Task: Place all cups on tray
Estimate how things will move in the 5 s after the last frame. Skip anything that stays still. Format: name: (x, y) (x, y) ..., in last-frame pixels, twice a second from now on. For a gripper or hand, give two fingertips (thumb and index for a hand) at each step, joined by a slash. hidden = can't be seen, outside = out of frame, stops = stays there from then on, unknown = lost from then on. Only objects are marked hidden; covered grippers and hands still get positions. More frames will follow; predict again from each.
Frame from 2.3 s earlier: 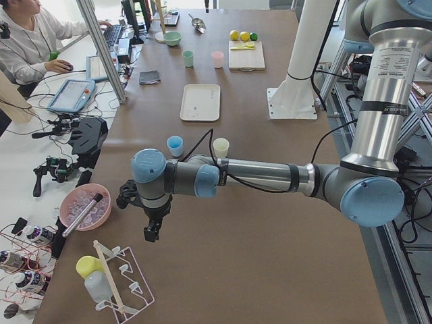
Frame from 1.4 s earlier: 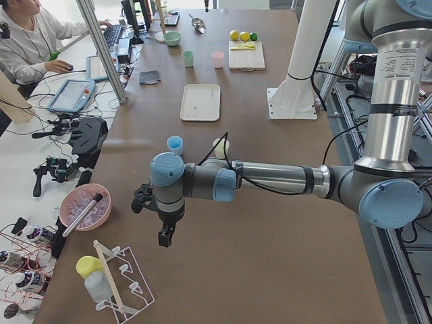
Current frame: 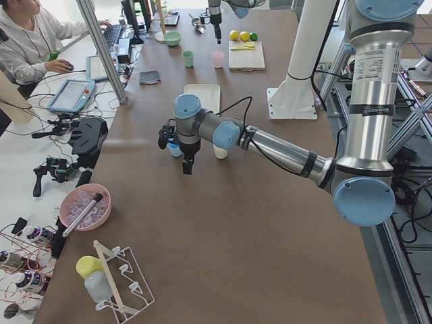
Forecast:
pink cup: (217, 59) (217, 59) (217, 59) (215, 65) (212, 72) (210, 80) (211, 83) hidden hidden hidden hidden
cream cup: (221, 148) (221, 148) (221, 148) (221, 148) (221, 148) (221, 148) (221, 147) (216, 129) (211, 114) (209, 111) (207, 109)
hand (person's left) on the right: (105, 29)/(111, 26) (105, 29)/(112, 26) (105, 29)/(112, 26) (106, 29)/(113, 26) (107, 28)/(115, 26) (109, 28)/(117, 26) (106, 28)/(115, 24) (102, 25)/(108, 21) (99, 23)/(104, 20) (100, 24)/(106, 22) (102, 26)/(107, 24)
robot's left gripper: (188, 174)/(193, 156) (192, 167)/(195, 149) (194, 166)/(196, 149) (206, 166)/(206, 149) (217, 160)/(217, 146) (223, 159)/(223, 147) (222, 155)/(222, 149) (217, 138)/(217, 137) (209, 113)/(209, 113) (207, 110)/(207, 110) (209, 115)/(207, 108)
robot's right gripper: (219, 45)/(217, 39) (218, 57)/(216, 51) (218, 58)/(217, 55) (216, 58)/(216, 57) (212, 67)/(212, 66) (210, 76)/(210, 76) (212, 80)/(212, 79) (211, 81)/(211, 78) (203, 69)/(205, 63) (197, 53)/(198, 47) (190, 51)/(192, 44)

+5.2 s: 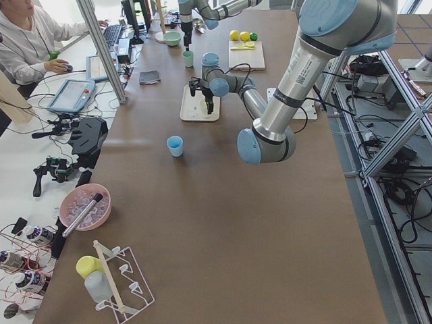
green cup: (188, 59) (188, 59) (188, 59) (190, 70) (192, 80) (196, 86) (198, 90) stops
blue cup: (175, 146) (175, 146) (175, 146) (175, 146) (175, 146) (175, 146) (175, 140) (174, 121) (181, 109) (188, 103) hidden
robot's left gripper: (209, 114)/(207, 104) (204, 113)/(202, 101) (186, 127)/(188, 114) (173, 147)/(176, 133) (169, 153)/(172, 140) (170, 154)/(172, 142) (174, 152)/(175, 146) (175, 130)/(175, 130) (182, 109)/(182, 109) (189, 106)/(189, 105) (187, 108)/(186, 97)
robot's right gripper: (188, 52)/(191, 46) (189, 56)/(191, 51) (190, 56)/(190, 56) (189, 65)/(189, 65) (197, 80)/(197, 80) (201, 86)/(201, 86) (198, 84)/(200, 79) (191, 75)/(195, 69) (189, 68)/(193, 62) (190, 66)/(193, 60) (190, 64)/(193, 58)

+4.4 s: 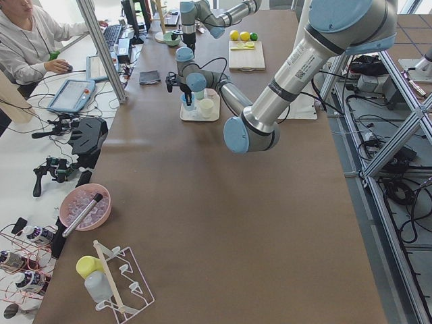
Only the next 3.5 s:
hand (person's right) on the left: (65, 65)/(70, 65) (61, 62)/(66, 63) (58, 59)/(62, 60) (54, 56)/(57, 57) (36, 21)/(38, 17) (30, 16)/(32, 11) (20, 14)/(20, 9) (8, 8)/(5, 3)
robot's left gripper: (189, 106)/(189, 105) (188, 108)/(187, 99) (182, 119)/(184, 107) (172, 159)/(180, 144) (181, 202)/(191, 184) (188, 214)/(197, 195) (183, 215)/(193, 196) (179, 208)/(189, 190)
robot's right gripper: (190, 66)/(193, 60) (190, 65)/(193, 59) (188, 54)/(191, 48) (190, 38)/(191, 32) (197, 29)/(197, 24) (201, 23)/(201, 18) (203, 23)/(203, 18) (206, 22)/(205, 17)

